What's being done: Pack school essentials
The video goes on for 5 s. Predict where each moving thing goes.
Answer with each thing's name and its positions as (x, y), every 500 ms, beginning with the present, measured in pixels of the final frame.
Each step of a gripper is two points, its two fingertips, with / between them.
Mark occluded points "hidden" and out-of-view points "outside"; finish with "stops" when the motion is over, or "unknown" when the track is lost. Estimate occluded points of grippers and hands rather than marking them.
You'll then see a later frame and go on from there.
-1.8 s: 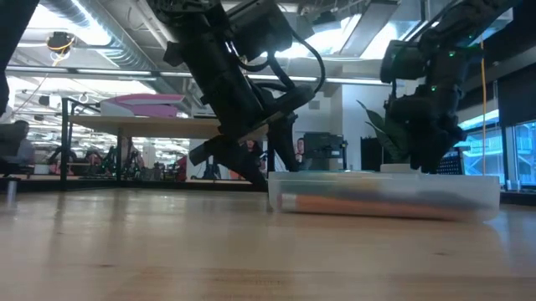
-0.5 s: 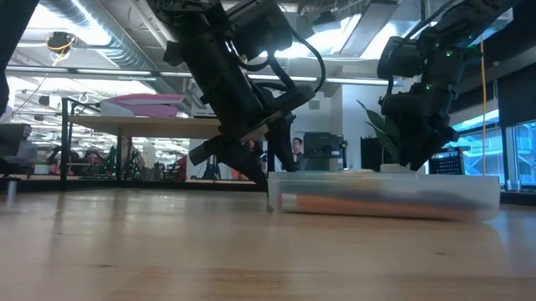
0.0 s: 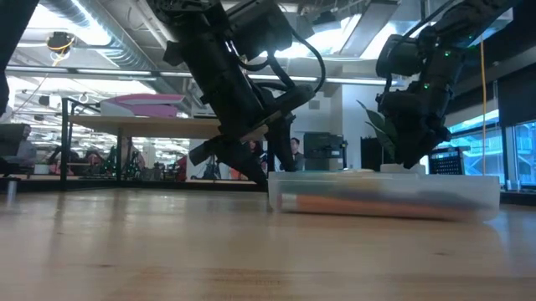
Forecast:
translucent pencil box with teal lid: (384, 195) (384, 195) (383, 195) (382, 195) (381, 195) (378, 195) (371, 192) (367, 190) (366, 188) (365, 187) (361, 187)
robot's left gripper: (269, 188)/(292, 178) (269, 188)/(292, 178) (269, 189)/(292, 178) (269, 189)/(292, 178) (269, 189)/(292, 178) (268, 189)/(291, 179) (269, 188)/(292, 178) (269, 189)/(292, 179) (269, 190)/(292, 179) (269, 189)/(292, 179) (265, 191)/(283, 184)
robot's right gripper: (396, 163)/(406, 168) (396, 163)/(403, 167) (399, 182)/(404, 182) (398, 184)/(403, 185) (397, 184)/(401, 184) (400, 184)/(401, 184) (399, 182)/(399, 182) (393, 160)/(393, 160) (394, 157)/(394, 157) (395, 163)/(395, 163) (393, 168)/(393, 168)

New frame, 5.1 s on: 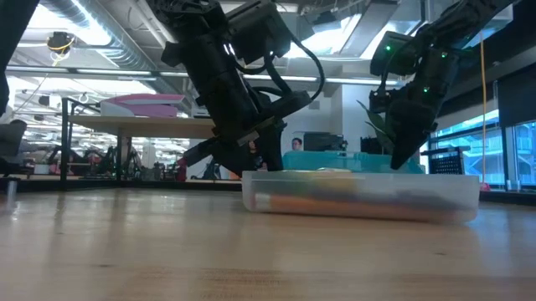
translucent pencil box with teal lid: (360, 187) (366, 196) (353, 196) (355, 198) (354, 198) (351, 198) (344, 194) (344, 184) (346, 170) (349, 154) (348, 154)
robot's left gripper: (266, 191)/(282, 184) (269, 190)/(278, 186) (273, 188)/(274, 188) (273, 188)/(274, 187) (274, 188)/(275, 187) (272, 188)/(274, 188) stops
robot's right gripper: (393, 168)/(393, 168) (392, 168)/(394, 168) (422, 143)/(423, 147) (465, 190)/(469, 194) (461, 204)/(466, 208) (442, 197)/(445, 201) (432, 188)/(434, 192) (404, 153)/(405, 159) (404, 133)/(401, 141) (405, 109)/(400, 120) (409, 113)/(403, 124)

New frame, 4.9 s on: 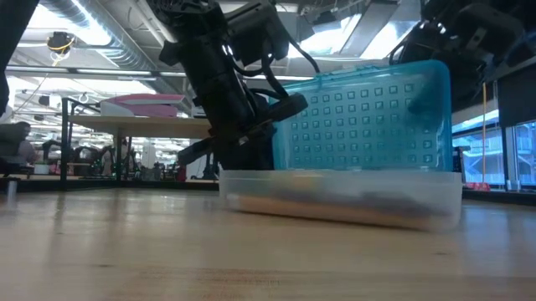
translucent pencil box with teal lid: (348, 154) (348, 153) (352, 153) (353, 153) (355, 153) (353, 151) (351, 167) (349, 183) stops
robot's left gripper: (265, 191)/(269, 190) (259, 193)/(274, 189) (260, 193)/(275, 187) (260, 190)/(275, 184) (264, 165)/(278, 159) (252, 150)/(267, 141) (230, 93)/(243, 82) (227, 80)/(240, 69) (247, 80)/(259, 68) (251, 113)/(261, 103) (251, 154)/(261, 148)
robot's right gripper: (409, 111)/(403, 122) (409, 119)/(404, 130) (410, 120)/(404, 130) (410, 120)/(404, 130) (410, 121)/(405, 131) (414, 117)/(407, 128) (405, 78)/(398, 92) (406, 100)/(398, 114) (386, 85)/(378, 100) stops

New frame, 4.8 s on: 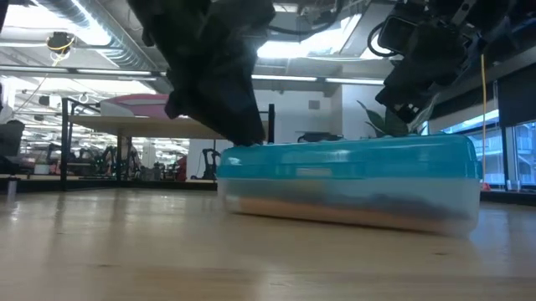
robot's left gripper: (247, 145)/(258, 139) (249, 121)/(258, 112) (136, 77)/(132, 65) (147, 65)/(145, 60) (151, 24)/(151, 24) (144, 7)/(144, 7) (134, 8)/(134, 8) (124, 11)/(124, 11) (129, 39)/(129, 39) (129, 55)/(129, 55) (129, 55)/(129, 55)
robot's right gripper: (385, 86)/(377, 100) (399, 84)/(391, 99) (473, 86)/(463, 97) (466, 91)/(464, 93) (445, 22)/(445, 23) outside outside outside (451, 44)/(451, 44) (435, 68)/(434, 69) (428, 70)/(427, 71)

